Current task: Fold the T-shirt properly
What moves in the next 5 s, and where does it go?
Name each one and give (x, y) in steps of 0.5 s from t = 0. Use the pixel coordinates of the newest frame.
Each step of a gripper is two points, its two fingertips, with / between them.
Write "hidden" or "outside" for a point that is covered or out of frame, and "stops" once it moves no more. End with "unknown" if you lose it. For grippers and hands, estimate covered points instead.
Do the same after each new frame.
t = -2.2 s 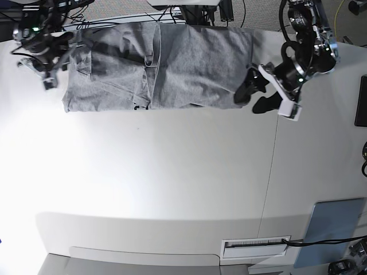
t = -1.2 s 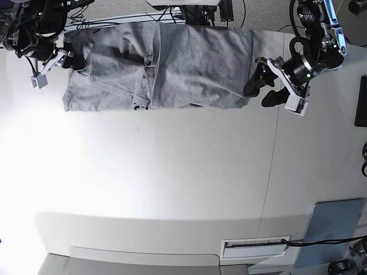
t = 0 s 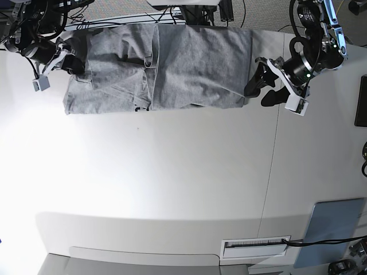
grey printed T-shirt: (159, 68) (159, 68) (159, 68) (143, 68) (160, 70) (191, 73) (202, 74) (202, 75) (202, 77) (202, 79) (200, 82)
robot's left gripper: (262, 105)/(247, 97) (262, 105)/(247, 97) (261, 105)/(246, 96) (264, 103)/(248, 94) (264, 95)/(248, 87) (263, 92)/(248, 84) (273, 75)/(257, 67) (257, 70)/(243, 63) (235, 94)/(221, 85) (237, 96)/(223, 87) (240, 97)/(226, 88)
robot's right gripper: (85, 66)/(84, 66) (82, 67)/(71, 66) (102, 66)/(92, 67) (70, 73)/(69, 73) (140, 89)/(137, 91) (218, 80)/(216, 82) (235, 73)/(233, 75) (236, 77)/(234, 79) (233, 82)/(231, 84) (239, 92)/(237, 94) (261, 73)/(249, 90)

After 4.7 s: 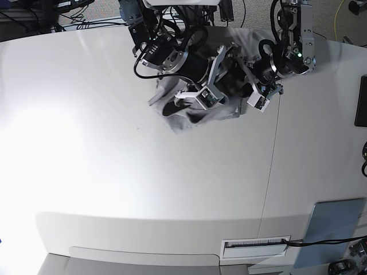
grey printed T-shirt: (202, 80) (200, 82) (198, 84) (198, 84) (198, 84) (203, 83) (217, 80) (225, 79) (226, 78) (226, 78) (232, 82)
robot's left gripper: (237, 96)/(223, 88) (254, 106)/(239, 98) (264, 104)/(252, 95) (224, 78)/(213, 68) (212, 88)/(197, 81) (211, 86)/(210, 85) (273, 72)/(271, 72) (294, 62)/(278, 54) (291, 102)/(273, 94) (252, 125)/(237, 116) (266, 135)/(266, 135)
robot's right gripper: (244, 85)/(238, 92) (253, 80)/(240, 97) (162, 122)/(142, 129) (107, 111)/(88, 115) (105, 110)/(85, 113) (105, 108)/(86, 111) (105, 108)/(86, 112) (105, 107)/(86, 110) (105, 105)/(86, 108) (108, 104)/(90, 107) (108, 104)/(90, 107)

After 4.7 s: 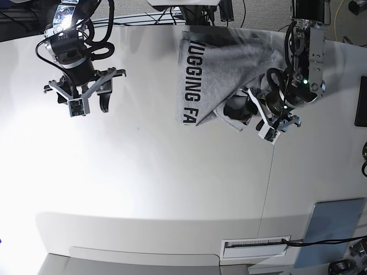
grey printed T-shirt: (227, 78) (235, 84) (244, 90) (244, 90) (244, 90) (245, 89) (240, 92) (228, 95) (221, 96) stops
robot's left gripper: (256, 129)/(241, 121) (291, 140)/(290, 140) (308, 132)/(294, 129) (264, 82)/(263, 82) (258, 48)/(257, 47) (268, 59)/(268, 59) (273, 81)/(272, 81) (249, 111)/(249, 110) (255, 142)/(255, 142) (288, 121)/(288, 121) (309, 33)/(309, 32)
robot's right gripper: (108, 104)/(90, 107) (109, 104)/(90, 107) (109, 104)/(90, 107) (134, 120)/(131, 120) (199, 140)/(199, 140) (204, 129)/(203, 129) (191, 116)/(191, 116) (183, 81)/(183, 81) (185, 70)/(185, 70) (118, 82)/(117, 82) (88, 2)/(87, 2)

